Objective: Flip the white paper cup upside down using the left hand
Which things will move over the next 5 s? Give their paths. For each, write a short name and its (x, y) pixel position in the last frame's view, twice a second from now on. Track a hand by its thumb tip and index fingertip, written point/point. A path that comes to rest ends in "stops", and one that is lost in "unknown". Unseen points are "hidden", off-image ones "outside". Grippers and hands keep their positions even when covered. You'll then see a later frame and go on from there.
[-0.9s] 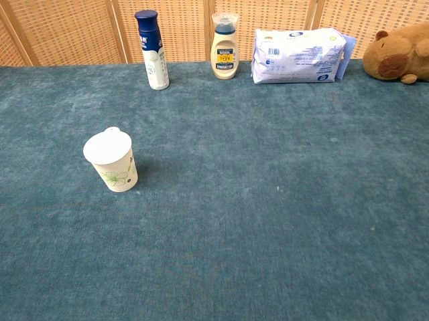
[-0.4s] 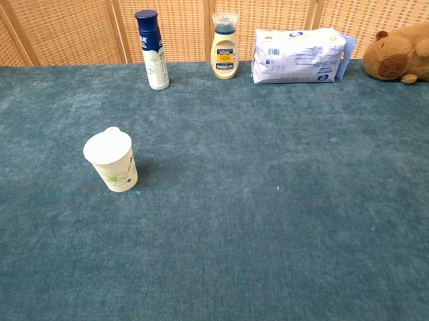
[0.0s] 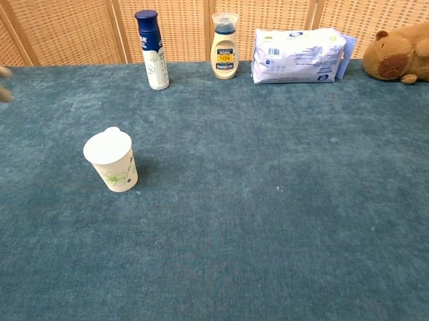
white floral paper cup: (112, 160) (112, 160) (112, 160) (114, 159) (123, 152) (135, 147) (123, 150) (125, 147) stops
left robot hand: (0, 157)/(12, 100) (52, 168)/(113, 116) (87, 172)/(140, 128) (103, 169)/(135, 148) (113, 158)/(137, 137) (124, 150)/(139, 127) (111, 165)/(135, 118) (90, 148)/(133, 98) (110, 166)/(149, 124) (120, 168)/(151, 141) (125, 160)/(149, 138)

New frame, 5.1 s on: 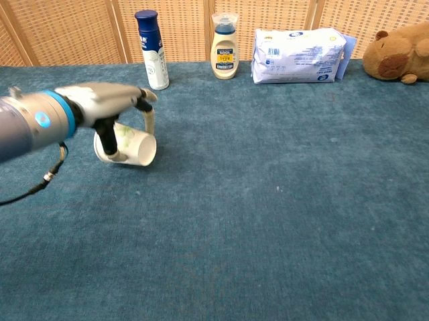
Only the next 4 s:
white floral paper cup: (125, 144) (112, 112) (92, 106) (113, 107) (121, 116) (106, 122) stops
left robot hand: (127, 158)/(149, 135) (116, 116)/(127, 84) (96, 107)/(102, 79) (116, 107)/(118, 80) (125, 118)/(127, 90) (111, 126)/(116, 81) (80, 111)/(92, 58) (25, 120)/(50, 51) outside

